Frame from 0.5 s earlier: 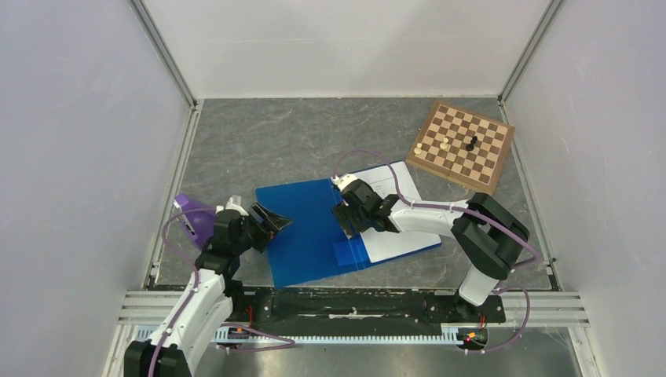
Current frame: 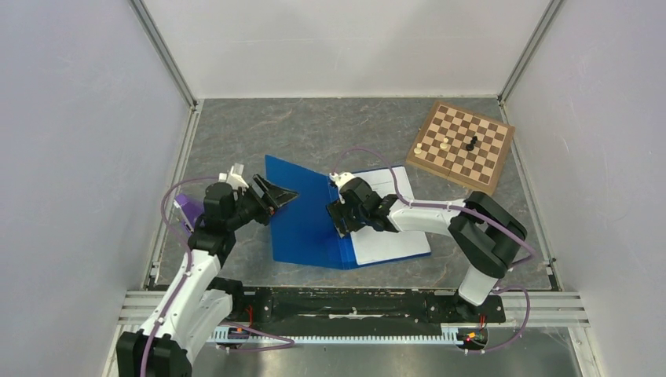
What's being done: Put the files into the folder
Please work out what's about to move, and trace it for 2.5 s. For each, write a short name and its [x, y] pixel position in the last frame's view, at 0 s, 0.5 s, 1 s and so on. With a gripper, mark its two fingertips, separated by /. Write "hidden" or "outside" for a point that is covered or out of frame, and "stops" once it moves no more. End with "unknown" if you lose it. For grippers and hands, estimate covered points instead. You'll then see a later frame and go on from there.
blue folder: [344, 217] [343, 220] [351, 220] [354, 221] stops
white paper sheets: [384, 216] [359, 225] stops
robot's left gripper: [287, 205]/[297, 193] [297, 189]/[307, 178] [327, 190]/[340, 182] [358, 207]/[375, 202] [359, 222]/[377, 216] [341, 194]/[363, 191]
robot's right gripper: [336, 229]/[354, 218] [312, 232]/[331, 222] [344, 196]/[367, 189] [392, 187]/[422, 184] [398, 199]/[428, 195] [388, 197]/[418, 192]

